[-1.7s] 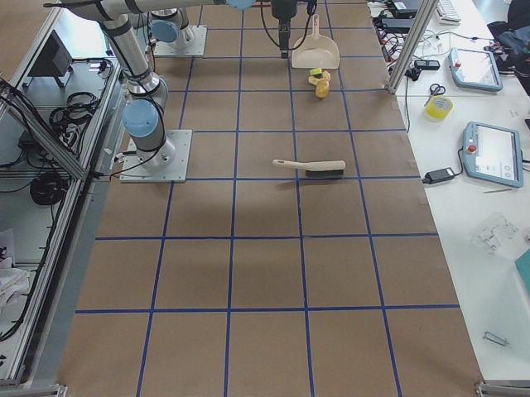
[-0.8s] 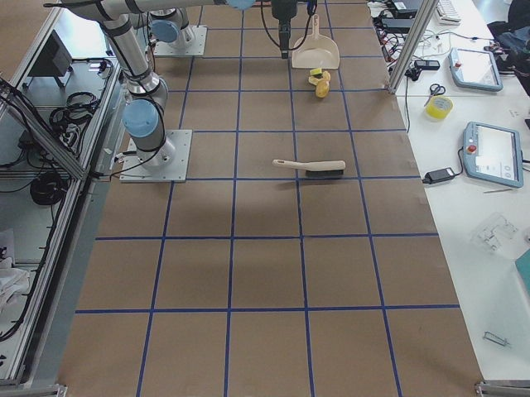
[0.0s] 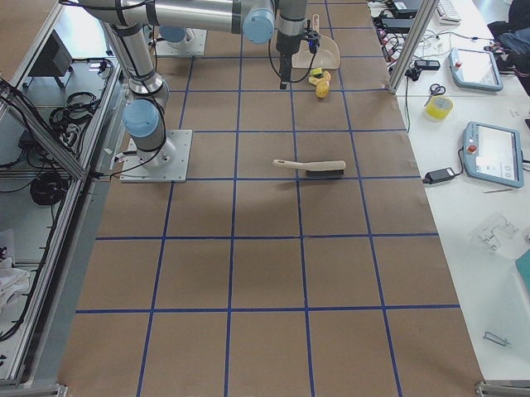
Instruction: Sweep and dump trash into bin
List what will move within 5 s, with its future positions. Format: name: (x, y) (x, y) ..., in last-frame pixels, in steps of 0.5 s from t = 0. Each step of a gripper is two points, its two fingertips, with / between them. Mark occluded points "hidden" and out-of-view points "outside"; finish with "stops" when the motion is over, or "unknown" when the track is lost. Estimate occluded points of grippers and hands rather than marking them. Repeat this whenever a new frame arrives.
beige hand brush with black bristles: (313, 168) (313, 168) (313, 168) (313, 168) (313, 168) (313, 168) (314, 169) (312, 153) (311, 136) (309, 115) (308, 93)
robot's left gripper: outside (314, 6)/(298, 11) (326, 19)/(309, 20) (325, 22)/(308, 22) (321, 27)/(305, 25) (319, 28)/(306, 27) (317, 29)/(307, 28) stops
robot's right gripper: (282, 75)/(282, 89) (279, 107)/(283, 122) (282, 139)/(287, 155) (282, 149)/(285, 166) (279, 157)/(281, 175) (279, 160)/(280, 174) (280, 164)/(280, 170) (281, 154)/(281, 159) (274, 116)/(275, 120) (271, 93)/(271, 96) (277, 82)/(277, 85)

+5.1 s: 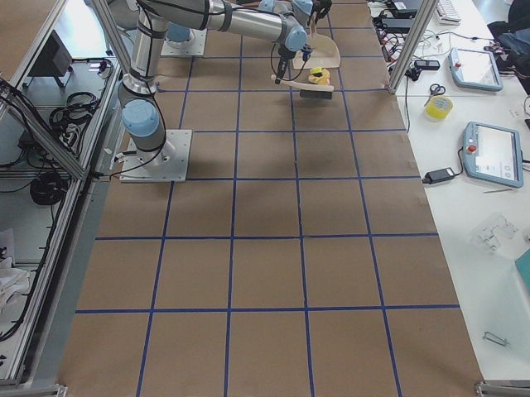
beige hand brush with black bristles: (307, 88) (308, 82) (308, 75) (306, 66) (302, 54) (298, 47) (296, 45) (306, 68) (315, 102) (324, 136) (328, 160)
yellow-green sponge: (316, 72) (313, 68) (310, 64) (308, 56) (305, 45) hidden hidden (309, 45) hidden hidden hidden
curved bread piece: (320, 77) (320, 72) (320, 67) (317, 60) (313, 52) (311, 52) (312, 53) (317, 50) hidden hidden hidden
orange-yellow potato-like lump: (323, 84) (327, 77) (331, 71) (332, 64) (331, 58) (330, 57) (332, 56) (335, 55) hidden hidden hidden
robot's left gripper: (314, 29)/(308, 28) (314, 28)/(308, 28) (314, 29)/(308, 28) (314, 29)/(308, 28) (314, 29)/(308, 28) (314, 29)/(308, 28) (315, 29)/(309, 29) (317, 28)/(312, 28) (316, 14)/(310, 14) outside outside
robot's right gripper: (278, 82)/(277, 85) (279, 80)/(279, 83) (280, 69)/(279, 73) (276, 57)/(275, 61) (273, 47)/(272, 51) (266, 39)/(265, 42) (266, 37)/(265, 40) (273, 64)/(273, 68) (285, 108)/(285, 113) (295, 142)/(296, 148) (293, 156)/(293, 161)

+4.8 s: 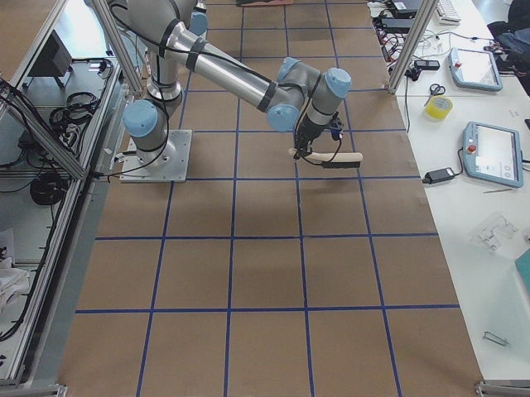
beige hand brush with black bristles: (330, 159) (324, 163) (318, 167) (317, 169) stops
robot's right gripper: (295, 154)/(296, 159) (287, 158)/(287, 163) (284, 162)/(284, 167) (283, 163)/(283, 169) (281, 164)/(281, 170) (280, 164)/(280, 170) (280, 163)/(280, 172) (287, 154)/(287, 166) (286, 115)/(287, 129) (292, 64)/(294, 80) (293, 44)/(294, 60)

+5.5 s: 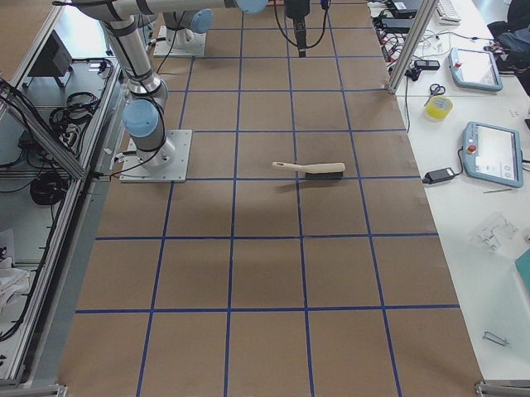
robot's right gripper: (301, 40)/(303, 56) (299, 33)/(300, 50) (291, 34)/(291, 50) stops

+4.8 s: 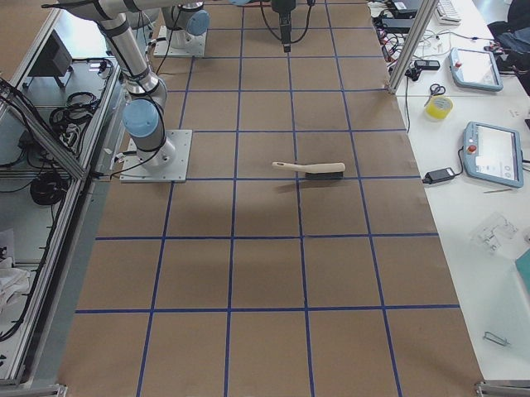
robot's left gripper: outside outside (302, 10)/(296, 9) (315, 23)/(309, 22) (316, 27)/(310, 26) (316, 27)/(309, 27) (322, 16)/(306, 17) outside outside outside outside

